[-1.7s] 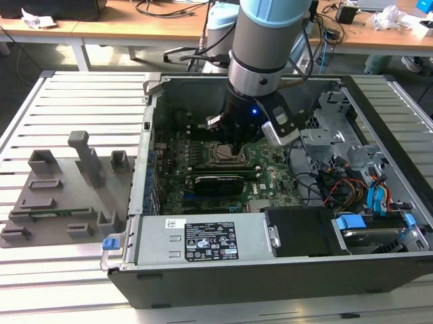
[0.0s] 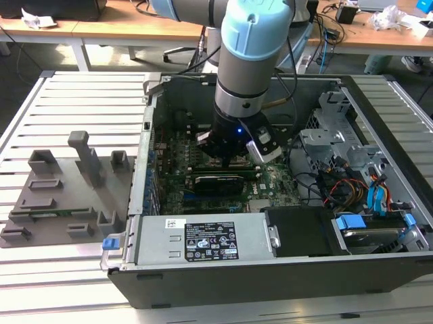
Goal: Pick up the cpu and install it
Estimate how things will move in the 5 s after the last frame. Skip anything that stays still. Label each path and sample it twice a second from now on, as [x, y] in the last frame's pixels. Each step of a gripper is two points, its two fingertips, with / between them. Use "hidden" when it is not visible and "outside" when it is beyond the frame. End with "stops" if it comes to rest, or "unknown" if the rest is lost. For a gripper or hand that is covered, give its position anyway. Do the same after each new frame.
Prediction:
gripper: [225, 165]/[225, 165] [223, 168]/[223, 168] [222, 168]/[222, 168] [224, 165]/[223, 165] [225, 161]/[224, 162] [224, 159]/[224, 159] [224, 157]/[224, 157] [225, 153]/[225, 153] [224, 154]/[224, 154] [224, 156]/[224, 156] [223, 158]/[223, 158]

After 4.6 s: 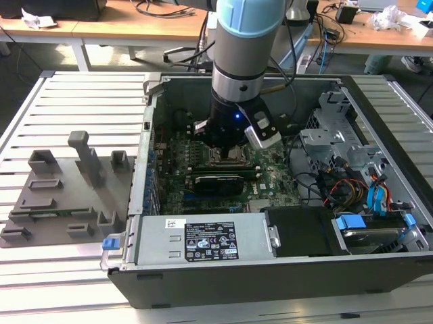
gripper: [224, 157]/[223, 157] [223, 159]/[222, 159] [220, 163]/[220, 163] [218, 165]/[218, 165] [209, 165]/[209, 165] [205, 163]/[205, 163] [205, 162]/[205, 162] [206, 157]/[205, 157] [206, 146]/[206, 146] [206, 145]/[206, 145] [216, 145]/[216, 145]

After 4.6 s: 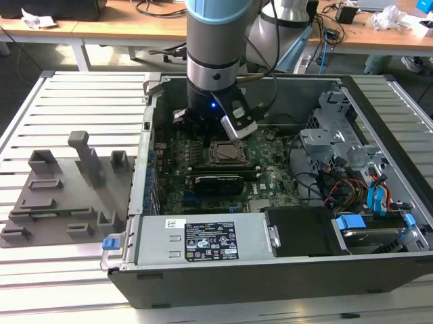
gripper: [207, 145]/[206, 145] [218, 145]/[218, 145] [220, 151]/[220, 151] [221, 156]/[220, 156] [220, 157]/[220, 157] [220, 159]/[219, 159] [217, 161]/[217, 161] [215, 164]/[214, 164] [212, 165]/[212, 165] stops

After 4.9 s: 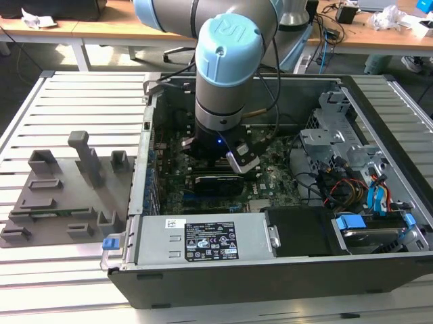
gripper: [211, 164]/[210, 164] [210, 164]/[210, 164] [208, 164]/[208, 164] [209, 160]/[209, 160] [212, 158]/[212, 159] [217, 160]/[217, 160] [224, 162]/[224, 162] [226, 159]/[226, 159] [227, 152]/[227, 152] [229, 142]/[229, 142] [230, 140]/[229, 141]

